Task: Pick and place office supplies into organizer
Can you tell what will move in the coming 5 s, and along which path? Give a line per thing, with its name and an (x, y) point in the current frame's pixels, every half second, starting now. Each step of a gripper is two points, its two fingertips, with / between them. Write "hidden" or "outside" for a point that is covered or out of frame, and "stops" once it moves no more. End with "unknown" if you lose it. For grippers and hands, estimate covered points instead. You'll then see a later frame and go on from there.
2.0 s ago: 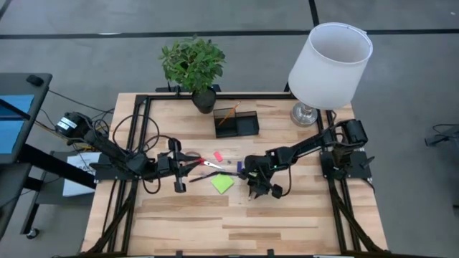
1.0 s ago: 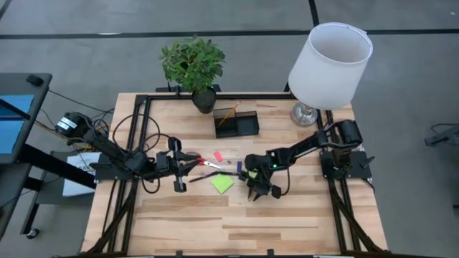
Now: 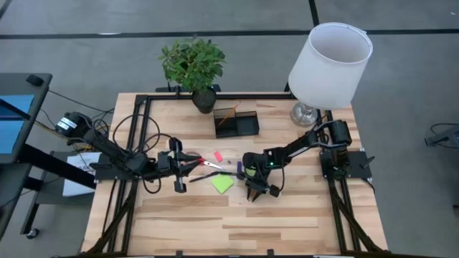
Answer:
orange pencil: (250, 189) (247, 188) (244, 187) (232, 170) (225, 159) hidden hidden hidden hidden hidden hidden
robot's left gripper: (202, 158)/(202, 161) (202, 158)/(203, 161) (202, 158)/(203, 161) (203, 159)/(204, 162) (204, 163)/(204, 166) stops
robot's right gripper: (252, 201)/(248, 199) (248, 196)/(248, 196) (242, 194)/(242, 194) (223, 182)/(223, 182) (229, 142)/(229, 142) (231, 123)/(231, 123) (213, 106)/(213, 106) (207, 94)/(207, 94) (209, 87)/(209, 87) (209, 86)/(209, 86) (208, 89)/(208, 89)

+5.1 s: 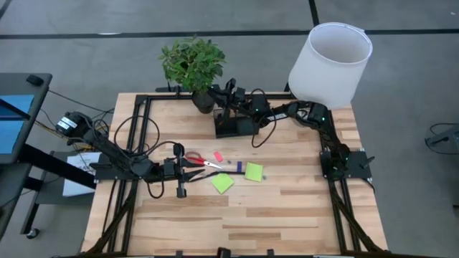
robot's right gripper: (208, 90)/(208, 90) (211, 85)/(211, 85) (203, 88)/(203, 88) (200, 88)/(200, 88) (202, 88)/(202, 88) (202, 90)/(202, 90) (201, 93)/(201, 91) (200, 100)/(200, 97) (201, 110)/(201, 107) (211, 140)/(210, 136) (233, 159)/(232, 156)

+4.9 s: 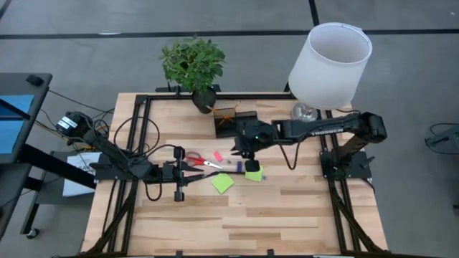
robot's right gripper: (232, 155)/(232, 152) (227, 166)/(227, 163) (226, 173)/(225, 170) (225, 175)/(225, 172) (226, 175)/(226, 172) (226, 175)/(226, 172) (226, 175)/(226, 172) (226, 172)/(226, 169) (224, 174)/(224, 171) (224, 176)/(224, 171) (222, 177)/(222, 172)

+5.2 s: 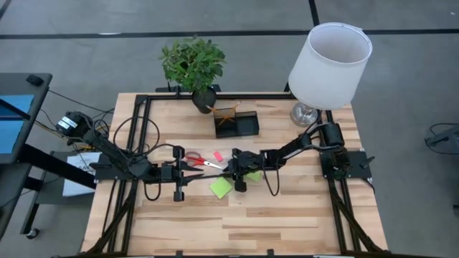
black pen: (231, 174) (231, 174) (229, 173) (230, 171) (228, 165) (223, 159) (221, 160) (224, 164) (226, 166) (224, 149) (219, 128)
robot's right gripper: (223, 177)/(223, 172) (224, 176)/(224, 172) (222, 176)/(222, 175) (223, 173)/(223, 173) (221, 166)/(221, 165) (216, 159)/(216, 158) (213, 159)/(213, 158) (213, 161)/(213, 161) (216, 159)/(216, 159) (214, 140)/(214, 140) (212, 124)/(212, 123)

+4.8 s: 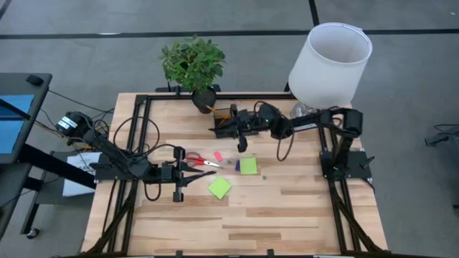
black pen: (222, 133) (214, 120) (218, 113) (218, 112) (218, 112) (217, 112) (217, 112) (217, 112) (218, 113) (222, 117) (222, 117)
robot's right gripper: (214, 130)/(214, 129) (206, 118)/(206, 117) (210, 107)/(210, 106) (208, 104)/(208, 103) (205, 103)/(205, 103) (205, 103)/(205, 102) (205, 104)/(205, 103) (204, 105)/(205, 103) (204, 106)/(205, 102) (201, 114)/(201, 110) (211, 152)/(210, 147)

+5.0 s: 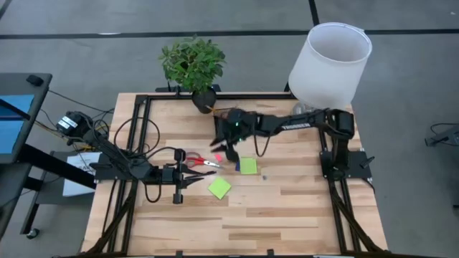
black pen: (202, 175) (202, 175) (202, 175) (202, 175) (202, 175) (202, 174) (205, 171) (212, 162) (218, 146) (223, 128) (229, 111)
robot's right gripper: (211, 152)/(210, 147) (213, 172)/(212, 167) (214, 176)/(213, 171) (213, 178)/(213, 173) (213, 175)/(213, 170) (214, 173)/(213, 173) (216, 172)/(216, 172) (225, 164)/(225, 164) (242, 144)/(242, 144) (251, 130)/(251, 130) (250, 115)/(250, 115)

